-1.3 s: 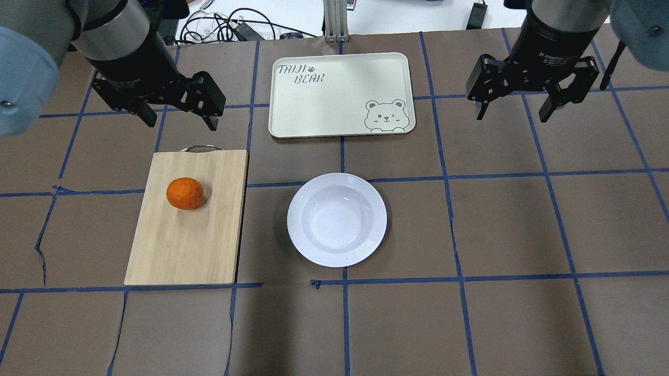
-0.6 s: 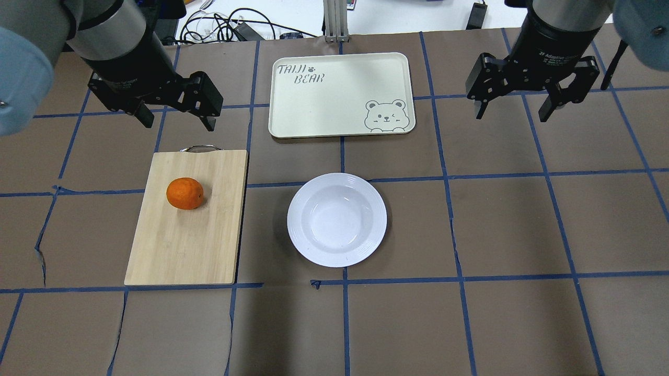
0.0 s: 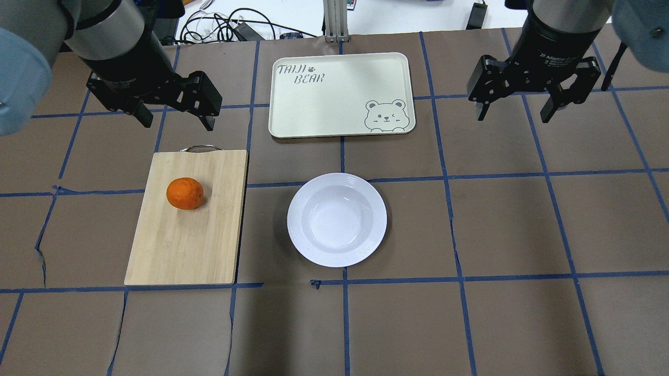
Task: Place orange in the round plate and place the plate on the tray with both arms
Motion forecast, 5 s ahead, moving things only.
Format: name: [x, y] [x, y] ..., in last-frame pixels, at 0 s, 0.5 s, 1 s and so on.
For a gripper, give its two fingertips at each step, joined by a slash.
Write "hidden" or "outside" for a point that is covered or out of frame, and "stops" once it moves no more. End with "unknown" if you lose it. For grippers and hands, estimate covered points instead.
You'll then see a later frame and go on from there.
orange: [185, 193] [185, 193] [185, 193] [185, 193] [185, 193] [185, 193] [185, 193] [185, 193] [184, 192] [207, 185] [282, 201]
robot's left gripper: [152, 123]/[209, 125] [153, 123]/[209, 126] [153, 123]/[209, 126] [152, 123]/[208, 125] [144, 128]/[198, 128] [166, 124]/[209, 126] [165, 148]/[203, 153] [168, 186]/[204, 191] [174, 195]/[202, 199] [192, 187]/[221, 187] [275, 204]/[306, 200]

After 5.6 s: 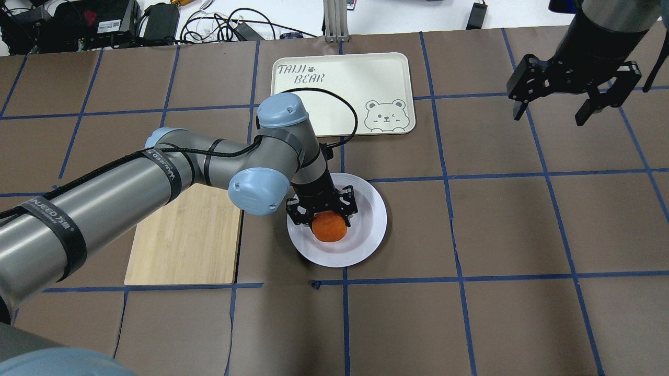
orange: [329, 226] [333, 230] [336, 233] [336, 233] [336, 233] [336, 233] [336, 233] [336, 233] [335, 233] [330, 235] [326, 207]
robot's left gripper: [318, 230]/[347, 223] [312, 207]/[350, 197] [265, 136]/[311, 126] [189, 113]/[244, 110] [173, 136]/[227, 136] [168, 125]/[221, 122] stops
robot's right gripper: [516, 117]/[573, 122] [493, 131]/[541, 137] [454, 143]/[493, 152] [408, 159]/[440, 166] [371, 179]/[402, 180] [354, 195]/[383, 195] [351, 199]/[379, 199] [351, 201]/[379, 202] [349, 202]/[372, 204] [351, 203]/[364, 204] [356, 200]/[358, 200]

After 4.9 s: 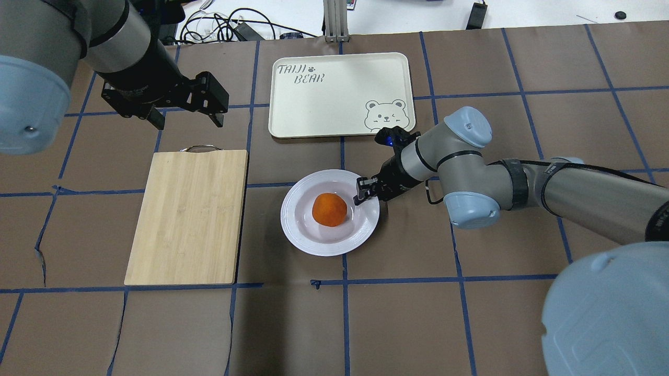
orange: [329, 209] [311, 197] [309, 148] [315, 108] [326, 84] [329, 77] [324, 86] stops
white round plate: [329, 212] [329, 199] [328, 154] [330, 116] [336, 92] [339, 84] [340, 90] stops
robot's right gripper: [356, 201]/[358, 201] [355, 189]/[358, 189] [355, 152]/[357, 152] [358, 97]/[360, 98] [362, 77]/[364, 78] [366, 85]/[368, 86] [364, 83]/[376, 89] [374, 69]/[401, 80] [405, 70]/[440, 78] [441, 80]/[486, 85] [471, 93]/[525, 95]

